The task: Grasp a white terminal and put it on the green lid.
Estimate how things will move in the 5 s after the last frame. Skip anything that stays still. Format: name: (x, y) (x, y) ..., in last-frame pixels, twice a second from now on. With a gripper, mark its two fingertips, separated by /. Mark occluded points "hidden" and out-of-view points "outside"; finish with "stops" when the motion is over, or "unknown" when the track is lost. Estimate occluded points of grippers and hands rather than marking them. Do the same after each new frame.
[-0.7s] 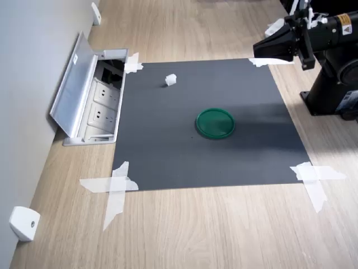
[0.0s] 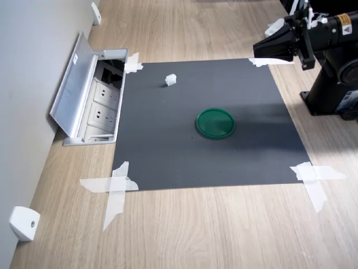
white terminal: (171, 80) (171, 80) (171, 80) (171, 80) (171, 80) (171, 80) (171, 80) (171, 80) (171, 80) (171, 77) (208, 90)
black robot gripper: (253, 47)/(255, 54) (253, 47)/(255, 54) (252, 41)/(255, 49) (251, 32)/(255, 40) (249, 22)/(255, 31) (215, 36)/(223, 48) (181, 50)/(191, 64) (172, 68)/(181, 81) (171, 77)/(178, 90) (173, 76)/(176, 82) (209, 89)/(214, 95)

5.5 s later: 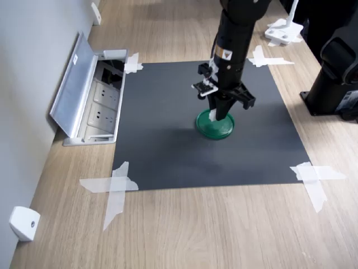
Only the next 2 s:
black robot gripper: (215, 113)/(220, 119) (217, 116)/(222, 121) (222, 90)/(228, 97) (229, 58)/(235, 67) (233, 39)/(239, 49)

